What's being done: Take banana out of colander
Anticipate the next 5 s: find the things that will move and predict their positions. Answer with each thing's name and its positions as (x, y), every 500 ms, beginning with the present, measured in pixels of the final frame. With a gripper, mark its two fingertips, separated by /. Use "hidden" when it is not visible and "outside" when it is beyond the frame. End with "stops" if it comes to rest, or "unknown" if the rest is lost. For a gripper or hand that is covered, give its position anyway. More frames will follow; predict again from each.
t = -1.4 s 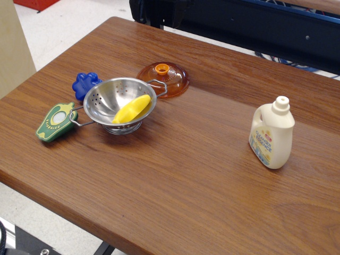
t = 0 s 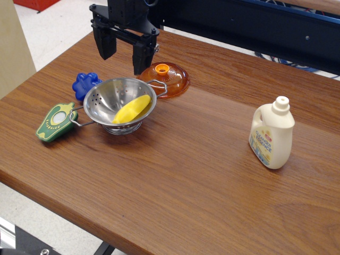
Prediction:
yellow toy banana: (132, 109) (132, 109) (132, 109) (132, 109) (130, 110) (126, 106) (143, 86) (176, 71) (189, 95) (193, 125) (193, 129)
black robot gripper: (106, 59)/(139, 74) (109, 77)/(141, 94) (110, 90)/(141, 108) (106, 99)/(137, 116) (105, 107)/(131, 121) (111, 108)/(128, 117) (130, 89)/(149, 96) (163, 76)/(183, 81) (176, 100)/(197, 105) (181, 129)/(201, 134) (173, 128)/(206, 140)

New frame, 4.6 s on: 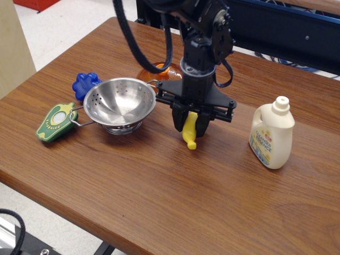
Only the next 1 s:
black robot gripper: (179, 131)/(199, 137) (171, 127)/(208, 141) (164, 83)/(206, 92)

